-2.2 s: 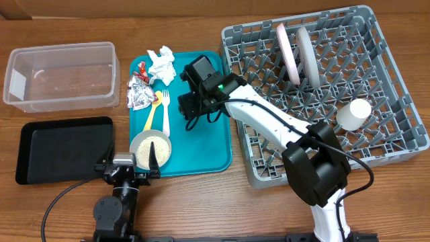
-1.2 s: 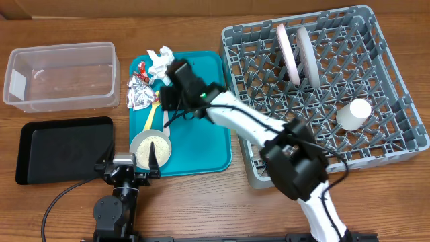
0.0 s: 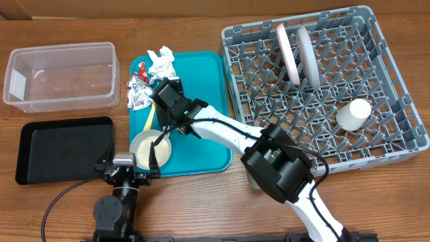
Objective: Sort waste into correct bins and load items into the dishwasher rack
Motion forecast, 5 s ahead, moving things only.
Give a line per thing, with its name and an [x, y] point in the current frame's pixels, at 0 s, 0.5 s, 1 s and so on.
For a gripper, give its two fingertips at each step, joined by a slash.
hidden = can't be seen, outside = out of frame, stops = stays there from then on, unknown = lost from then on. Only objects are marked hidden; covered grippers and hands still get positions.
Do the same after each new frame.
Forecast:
white plastic fork: [166, 112] [167, 112] [170, 113] [174, 114] [184, 113] [194, 110] [196, 111] [196, 111] [196, 111] [196, 110] [196, 95]
robot's right gripper: [163, 112]/[178, 109] [168, 113]/[179, 110] [173, 113]/[183, 111] [178, 115]/[187, 113] [184, 111]/[191, 108] [199, 108]/[203, 106] [193, 107]/[198, 105] [188, 104]/[204, 96] [192, 116]/[204, 111] [199, 114]/[201, 113] [192, 98]/[194, 97]

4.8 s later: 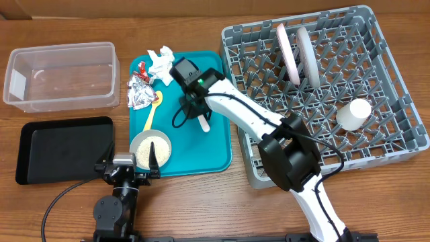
white plastic fork: [198, 109] [195, 78] [221, 72] [239, 76] [240, 87] stops
yellow plastic spoon: [153, 110] [153, 110] [153, 110] [153, 110] [153, 110] [153, 110] [153, 110] [163, 116] [170, 118] stops
robot's right gripper: [197, 109]/[200, 108] [195, 80]/[198, 79] [236, 56]/[239, 56] [234, 70]/[245, 66] [164, 90]/[170, 86] [144, 111]/[145, 110] [148, 111]/[150, 110] [157, 114]/[159, 113] [189, 104]/[191, 103] [187, 115]/[196, 107] [184, 113]/[190, 108]

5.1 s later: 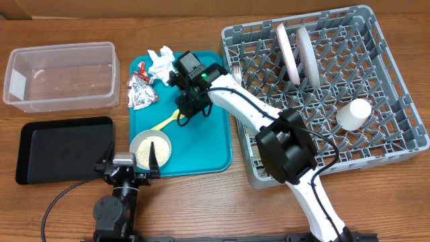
yellow plastic spoon: [171, 118] [169, 118] [168, 117] [168, 117] [168, 117] [168, 117] [168, 117] [167, 118] [170, 110] [181, 88] [197, 72]
robot's right gripper: [185, 114]/[191, 109] [187, 115]/[189, 113] [181, 110]/[186, 107] [182, 109]/[188, 105] [181, 108]/[187, 105] [178, 109]/[184, 106] [181, 111]/[187, 108] [182, 113]/[183, 112] [187, 112]/[187, 112] [209, 85]/[209, 85] [224, 76]/[224, 76]

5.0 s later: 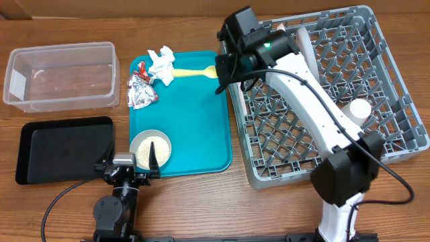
yellow plastic spoon: [197, 72] [214, 55] [243, 57] [236, 62] stops
robot's left gripper: [115, 142]/[152, 143] [115, 142]/[152, 143] [115, 142]/[152, 143] [115, 142]/[152, 143] [115, 142]/[152, 143] [115, 142]/[152, 143] [115, 142]/[152, 143] [115, 142]/[152, 143] [114, 141]/[151, 142] [127, 136]/[162, 142] [112, 113]/[150, 111]
robot's right gripper: [224, 76]/[224, 76] [240, 70]/[240, 70] [260, 76]/[260, 76] [251, 73]/[261, 84] [240, 75]/[251, 82] [249, 69]/[249, 69] [239, 78]/[239, 78] [257, 59]/[257, 59] [358, 54]/[409, 65] [346, 60]/[394, 70] [346, 59]/[394, 69]

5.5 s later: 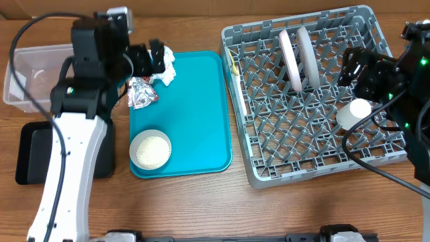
crumpled white napkin: [162, 66] [162, 66] [162, 66] [151, 61] [137, 55] [122, 50] [95, 79] [86, 84] stops
silver foil wrapper: [141, 92] [141, 92] [141, 92] [141, 92] [141, 92] [141, 92] [141, 92] [141, 92] [141, 92] [127, 86] [105, 79]
robot's left gripper: [127, 48]/[164, 45] [149, 61]/[181, 58] [152, 60]/[182, 60] [156, 66]/[177, 68] [165, 70]/[165, 70] [125, 38]/[125, 38] [80, 71]/[88, 69] [123, 67]/[148, 66] [142, 89]/[159, 86] [147, 90]/[147, 90] [101, 55]/[101, 55]

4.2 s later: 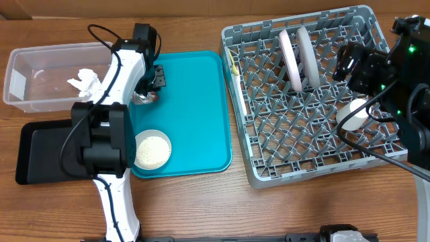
silver foil wrapper: [142, 90] [120, 84] [98, 77] [101, 80] [106, 83] stops
small red wrapper: hidden hidden [146, 71] [146, 71] [146, 71] [147, 71] [148, 71] [149, 71] [151, 70] [121, 64] [102, 70]
robot's left gripper: [148, 89]/[153, 89] [140, 68]/[140, 68] [86, 69]/[105, 64] [122, 59]/[145, 57] [143, 64]/[162, 60] [145, 72]/[159, 67] [143, 71]/[149, 69] [143, 74]/[147, 72] [150, 76]/[150, 76] [129, 51]/[129, 51] [80, 82]/[96, 74]

